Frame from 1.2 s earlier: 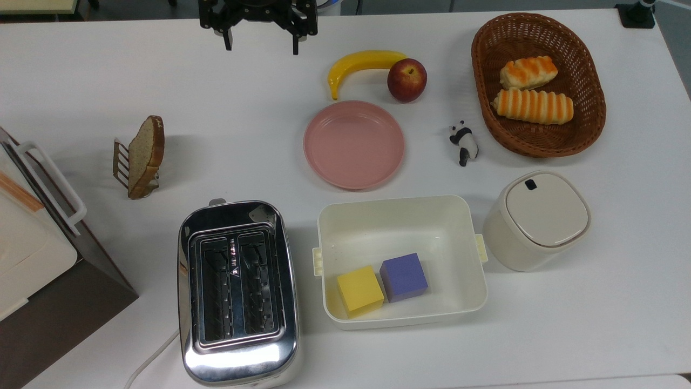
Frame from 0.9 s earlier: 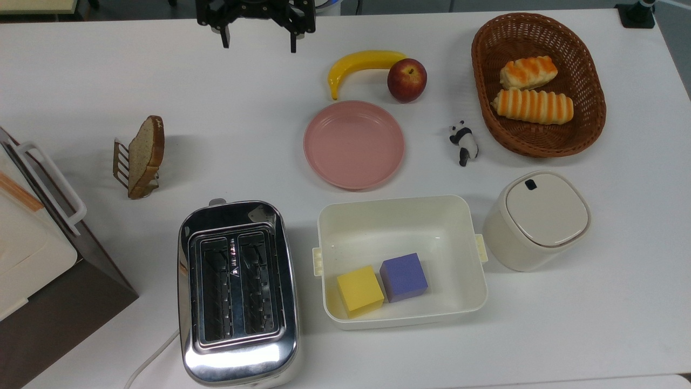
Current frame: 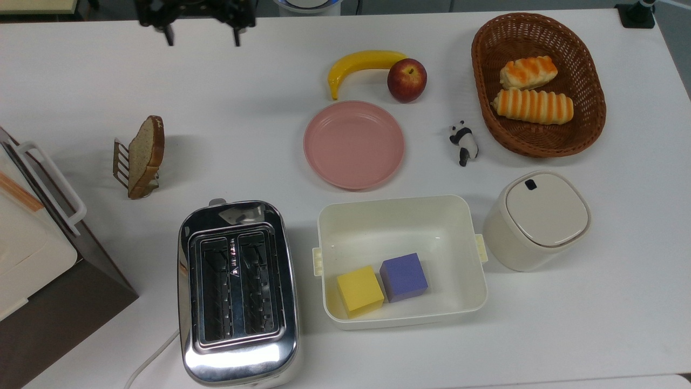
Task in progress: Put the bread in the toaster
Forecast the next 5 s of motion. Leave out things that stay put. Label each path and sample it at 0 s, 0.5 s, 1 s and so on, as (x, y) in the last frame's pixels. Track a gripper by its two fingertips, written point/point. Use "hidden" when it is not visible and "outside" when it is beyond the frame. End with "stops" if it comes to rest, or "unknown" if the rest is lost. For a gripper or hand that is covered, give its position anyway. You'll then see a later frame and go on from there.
slice of bread: (146, 157) (146, 157) (146, 157) (144, 157) (135, 155) (131, 145) (137, 134) (177, 155) (232, 206) (248, 236) (254, 250)
gripper: (174, 41)/(235, 42) (137, 74)/(194, 76) (132, 105)/(182, 105) (138, 130)/(172, 129) (143, 128)/(148, 127) (123, 110)/(129, 109) (136, 87)/(142, 87) (176, 103)/(182, 102) (228, 153)/(235, 152) (249, 190)/(255, 189) (257, 198)/(263, 197)

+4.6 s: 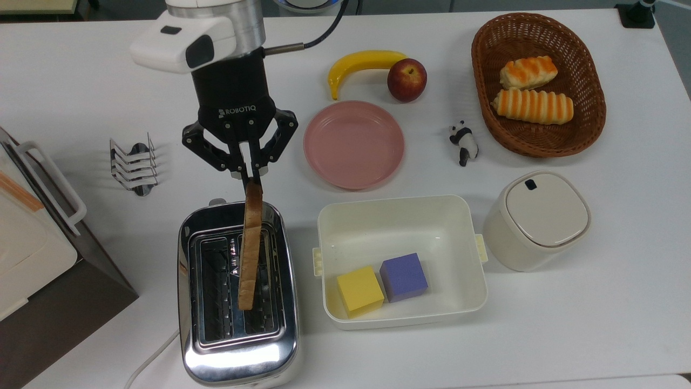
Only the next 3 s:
slice of bread: (250, 244) (255, 252) (258, 260) (262, 279) stops
gripper: (250, 193)/(256, 192) (258, 200)/(264, 199) (249, 203)/(261, 201) (218, 197)/(285, 189) (229, 153)/(294, 144) (230, 73)/(293, 64) (223, 58)/(285, 60)

